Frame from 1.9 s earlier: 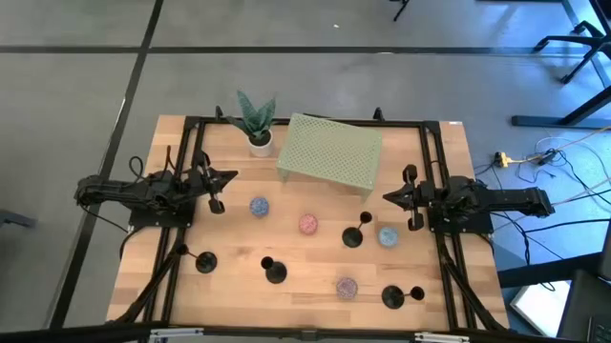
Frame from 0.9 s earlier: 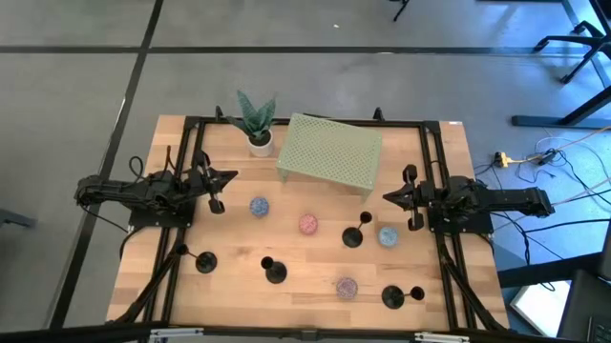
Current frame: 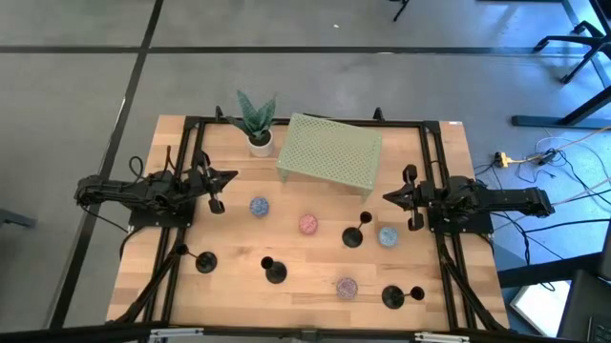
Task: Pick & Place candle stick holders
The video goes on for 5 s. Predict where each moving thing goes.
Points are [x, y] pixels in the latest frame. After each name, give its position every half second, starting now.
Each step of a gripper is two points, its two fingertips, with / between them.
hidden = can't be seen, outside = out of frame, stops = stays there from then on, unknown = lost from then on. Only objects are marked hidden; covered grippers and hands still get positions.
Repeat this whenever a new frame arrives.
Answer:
robot's left gripper: [238, 173]/[238, 173] [238, 173]/[238, 173] [238, 173]/[238, 173] [238, 174]/[238, 174] [238, 176]/[238, 176] [236, 179]/[236, 180] [241, 172]/[242, 181] [246, 174]/[246, 184] stops
robot's right gripper: [383, 197]/[383, 196] [383, 197]/[383, 196] [383, 197]/[383, 196] [384, 192]/[384, 191] [389, 187]/[389, 186] [394, 181]/[395, 173] [404, 187]/[403, 171] [394, 198]/[391, 182] [369, 215]/[364, 201] [368, 228]/[361, 214] [365, 222]/[360, 211]

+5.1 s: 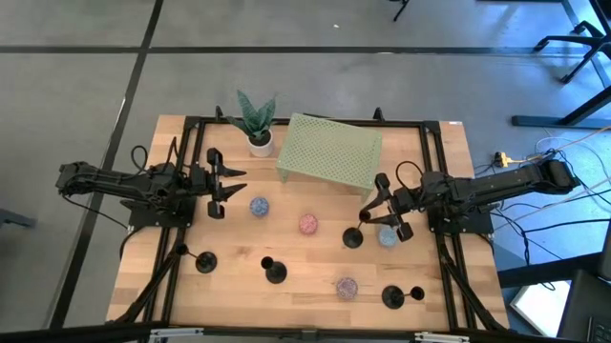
black candlestick holder: [356, 231] [351, 210] [356, 181] [365, 154] [368, 133] [371, 127] stops
robot's right gripper: [364, 221]/[360, 212] [366, 210]/[363, 202] [367, 165]/[368, 157] [383, 121]/[387, 114] [377, 106]/[381, 100] [377, 105]/[381, 99] [379, 103]/[383, 97] [377, 105]/[384, 96] [384, 105]/[393, 92] [389, 154]/[389, 136] [415, 239]/[397, 224]

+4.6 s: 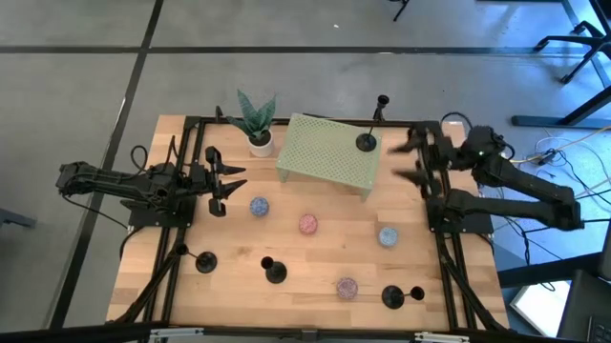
black candlestick holder: [401, 296] [401, 296] [401, 296] [401, 296] [401, 296] [401, 296] [401, 296] [401, 296] [401, 295] [395, 288] [383, 256]
robot's right gripper: [391, 173]/[386, 154] [410, 245]/[392, 230] [383, 252]/[372, 236] [400, 270]/[390, 257] [417, 276]/[417, 267] [417, 294]/[415, 282] [414, 313]/[412, 299] [400, 302]/[399, 286] [395, 298]/[395, 283] [391, 291]/[391, 283] [376, 266]/[376, 265]

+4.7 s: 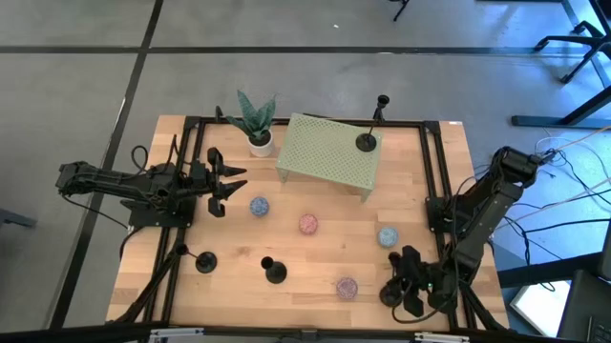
black candlestick holder: [392, 283] [376, 237] [361, 190] [348, 143] [341, 124] [341, 123] [340, 127] stops
robot's left gripper: [247, 171]/[248, 181] [247, 171]/[248, 181] [247, 170]/[248, 179] [247, 170]/[248, 179] [247, 170]/[248, 179] [247, 170]/[248, 179] [247, 170]/[248, 179] [247, 170]/[248, 179] [247, 170]/[248, 179] [255, 167]/[256, 178] [290, 151]/[292, 162]
robot's right gripper: [388, 285]/[388, 285] [368, 242]/[369, 241] [354, 189]/[355, 189] [344, 136]/[345, 135] [339, 119]/[340, 118] [338, 119]/[339, 119] [338, 124]/[339, 123] [334, 127]/[339, 124] [335, 134]/[341, 130] [354, 169]/[359, 162] [373, 184]/[376, 178]

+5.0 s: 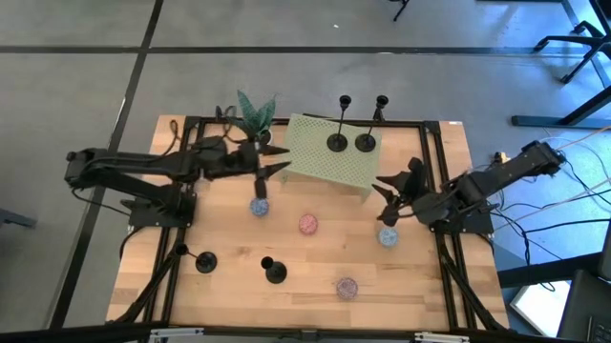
robot's left gripper: [290, 151]/[292, 162] [315, 135]/[318, 144] [328, 132]/[331, 140] [339, 127]/[342, 134] [341, 124]/[343, 130] [344, 121]/[345, 122] [346, 119]/[346, 120] [347, 121]/[347, 121] [348, 123]/[349, 126] [347, 122]/[349, 128] [345, 118]/[348, 128]
robot's right gripper: [373, 184]/[376, 178] [385, 189]/[388, 183] [391, 185]/[393, 179] stops

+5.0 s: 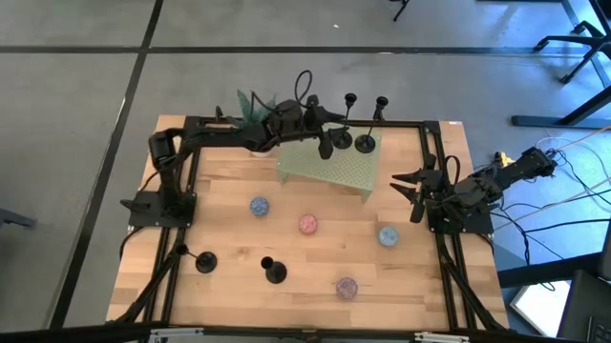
black candlestick holder: [274, 271] [274, 271] [274, 271] [274, 271] [274, 271] [274, 271] [274, 271] [280, 263] [289, 250] [301, 200] [313, 138]
robot's left gripper: [345, 118]/[348, 128] [325, 129]/[326, 139] [289, 176]/[289, 187] [268, 224]/[265, 235] [263, 244]/[260, 253] [271, 260]/[266, 269] [276, 262]/[270, 271] [278, 264]/[273, 271] [288, 252]/[284, 260] [308, 177]/[308, 186] [308, 110]/[311, 117]

